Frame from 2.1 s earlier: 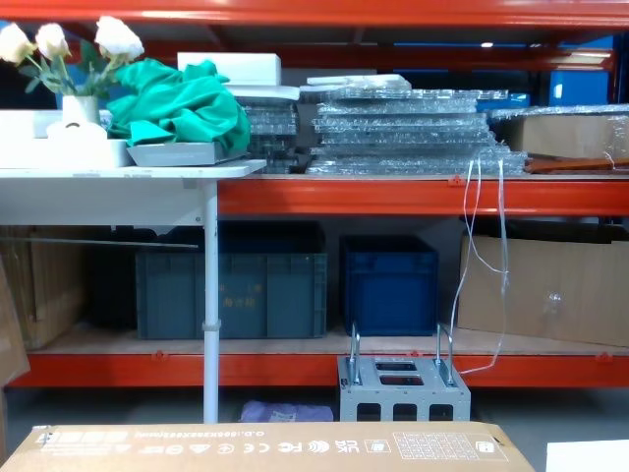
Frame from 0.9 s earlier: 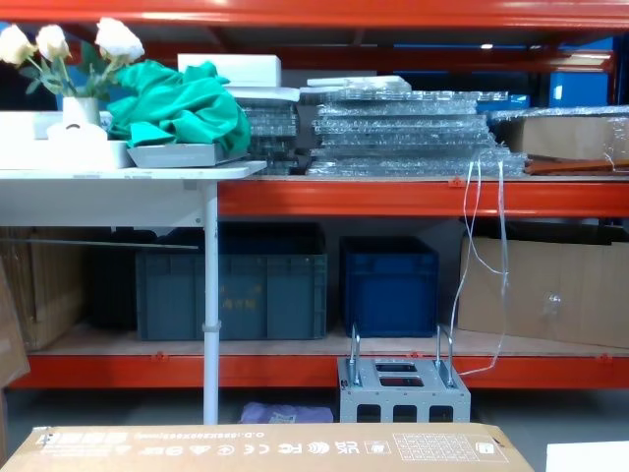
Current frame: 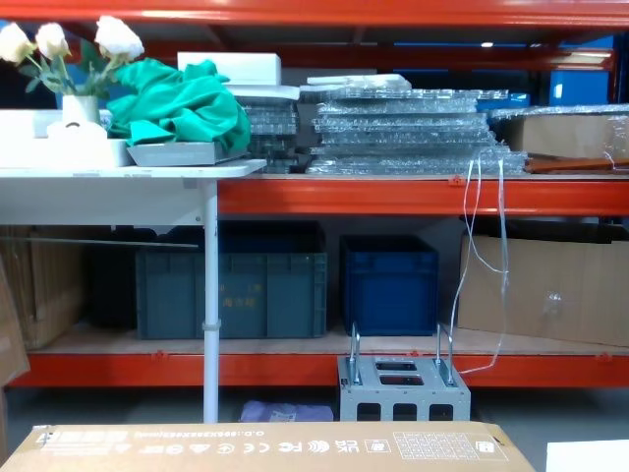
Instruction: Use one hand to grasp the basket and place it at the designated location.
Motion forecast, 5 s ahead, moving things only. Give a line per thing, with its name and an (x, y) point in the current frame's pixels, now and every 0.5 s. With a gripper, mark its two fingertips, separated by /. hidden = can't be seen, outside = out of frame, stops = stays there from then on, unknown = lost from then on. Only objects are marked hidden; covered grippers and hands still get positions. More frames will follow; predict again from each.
clear plastic basket with red bar handle: hidden hidden hidden hidden hidden hidden hidden hidden hidden (623, 229) (604, 278)

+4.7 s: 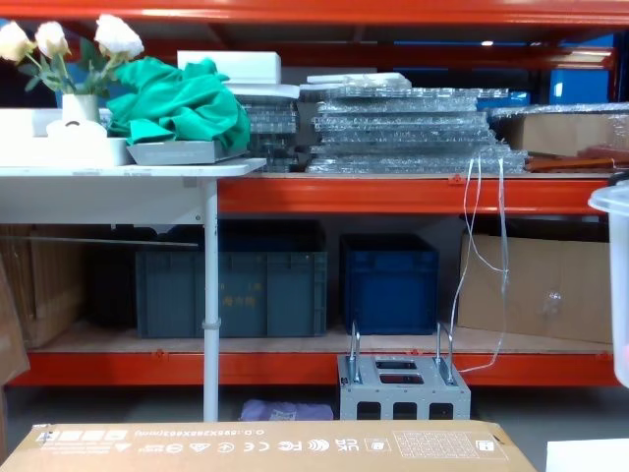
clear plastic basket with red bar handle: (617, 277) (595, 278) (572, 282) (550, 286) (532, 291) (514, 294) (492, 301) (476, 306) (460, 311) (442, 317) (421, 323)
black two-finger gripper: outside outside outside outside outside (613, 193)/(615, 187) (578, 193)/(579, 187) (552, 197)/(553, 190) (527, 201)/(526, 193) (503, 205)/(501, 197) (482, 213)/(477, 205)

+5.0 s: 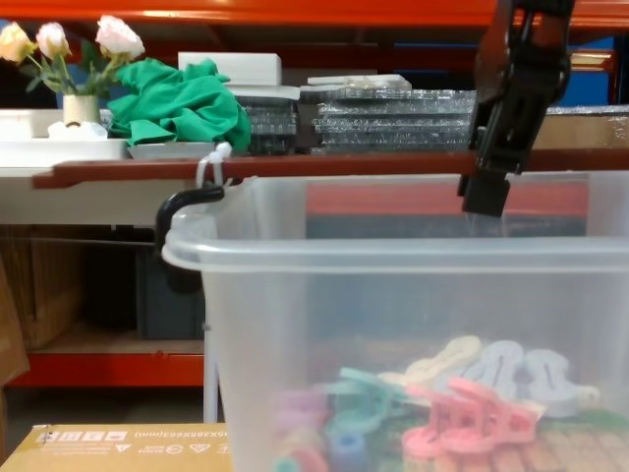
clear plastic basket with red bar handle: (421, 323) (401, 338) (379, 346) (368, 356) (362, 371) (366, 391) (371, 408) (377, 421) (383, 432) (383, 438) (377, 444)
black two-finger gripper: (482, 213)/(477, 205) (467, 247)/(458, 234) (445, 264)/(436, 248) (434, 303)/(425, 285) (429, 347)/(420, 326) (430, 399)/(421, 374) (426, 446)/(417, 418) (427, 470)/(417, 453) (436, 470)/(424, 470) stops

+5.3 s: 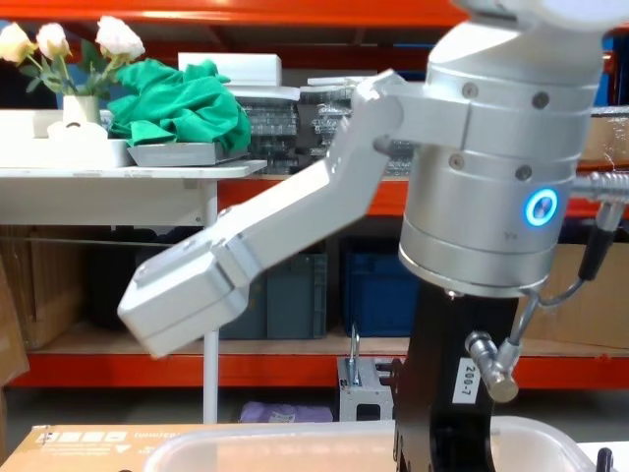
black two-finger gripper: (432, 470)/(420, 470) (432, 470)/(420, 470) (452, 470)/(425, 470) (444, 470)/(411, 470) (439, 470)/(398, 452) (434, 470)/(385, 427) (448, 470)/(395, 397) (419, 452)/(379, 346) (428, 405)/(383, 303) (462, 422)/(409, 317) (476, 470)/(419, 368)

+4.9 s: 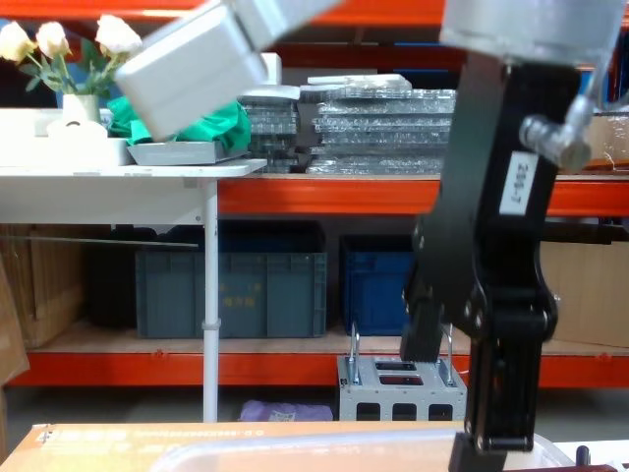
clear plastic basket with red bar handle: (364, 451) (364, 451) (364, 451) (364, 451) (364, 452) (366, 453) (369, 455) (377, 457) (382, 454) (383, 442) (379, 433)
black two-finger gripper: (475, 470)/(419, 360) (481, 470)/(421, 400) (482, 470)/(419, 444) (474, 470)/(416, 470) (458, 470)/(407, 470) (450, 470)/(415, 470) (442, 470)/(422, 470) (442, 470)/(428, 470) (446, 470)/(431, 470) (452, 470)/(436, 470) (444, 470)/(429, 470)

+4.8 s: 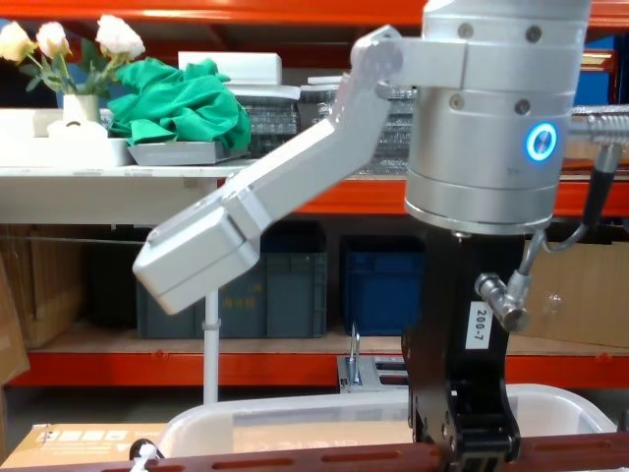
clear plastic basket with red bar handle: (383, 435) (374, 431) (370, 411) (374, 396) (393, 375) (417, 356) (454, 348) (484, 339) (526, 334) (561, 334) (593, 332)
black two-finger gripper: (455, 470)/(438, 470) (427, 470)/(414, 470) (420, 465)/(411, 438) (426, 427)/(417, 402) (442, 378)/(436, 357) (465, 334)/(462, 316) (513, 313)/(512, 298) (568, 301)/(568, 289) (627, 294)/(627, 282) outside outside

